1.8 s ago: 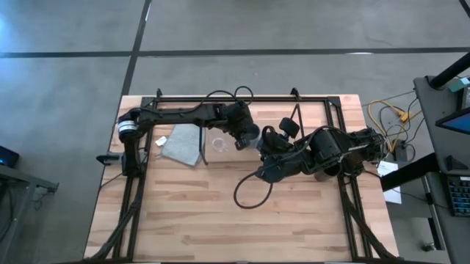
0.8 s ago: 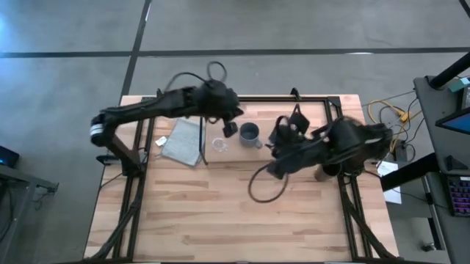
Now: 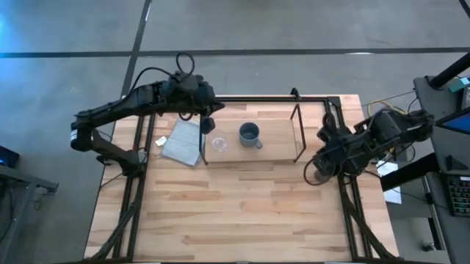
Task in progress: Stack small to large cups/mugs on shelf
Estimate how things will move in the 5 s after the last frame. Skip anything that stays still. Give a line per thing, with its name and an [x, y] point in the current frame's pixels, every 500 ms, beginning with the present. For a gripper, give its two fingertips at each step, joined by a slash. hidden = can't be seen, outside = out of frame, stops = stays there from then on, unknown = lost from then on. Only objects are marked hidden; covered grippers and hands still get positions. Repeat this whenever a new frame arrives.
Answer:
tall black tumbler: [327, 170] [327, 170] [327, 170] [326, 170] [322, 167] [307, 151] [292, 135] [284, 129] stops
robot's right gripper: [313, 157]/[316, 154] [326, 167]/[331, 163] [324, 174]/[330, 169] [325, 174]/[328, 171] [317, 172]/[317, 172] [298, 142]/[298, 142] [293, 131]/[293, 131] [284, 133]/[284, 133] [282, 134]/[282, 134] stops

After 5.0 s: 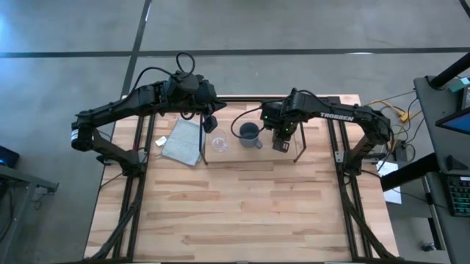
robot's left gripper: [225, 104]/[225, 104] [225, 104]/[225, 104] [210, 99]/[210, 99] [193, 107]/[193, 107] [182, 111]/[182, 111] [179, 116]/[179, 116] [194, 128]/[194, 128] [187, 129]/[187, 129] [180, 131]/[180, 131] [181, 136]/[181, 136] [180, 139]/[180, 139]
robot's right gripper: [281, 137]/[281, 135] [279, 131]/[280, 127] [279, 130]/[280, 127] [286, 128]/[286, 124] [291, 134]/[291, 130] [290, 137]/[289, 134] [295, 135]/[294, 132] [292, 139]/[291, 135] [296, 143]/[295, 140] [299, 151]/[298, 148] [305, 152]/[304, 149]

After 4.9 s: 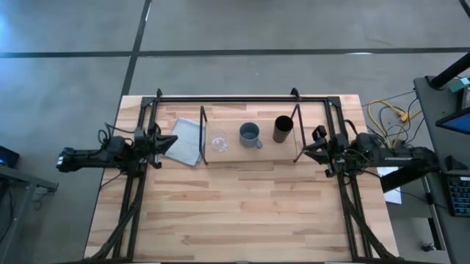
robot's left gripper: [180, 139]/[180, 139] [181, 139]/[181, 139] [182, 140]/[182, 140] [185, 144]/[185, 144] [185, 145]/[185, 145] [186, 160]/[186, 160] stops

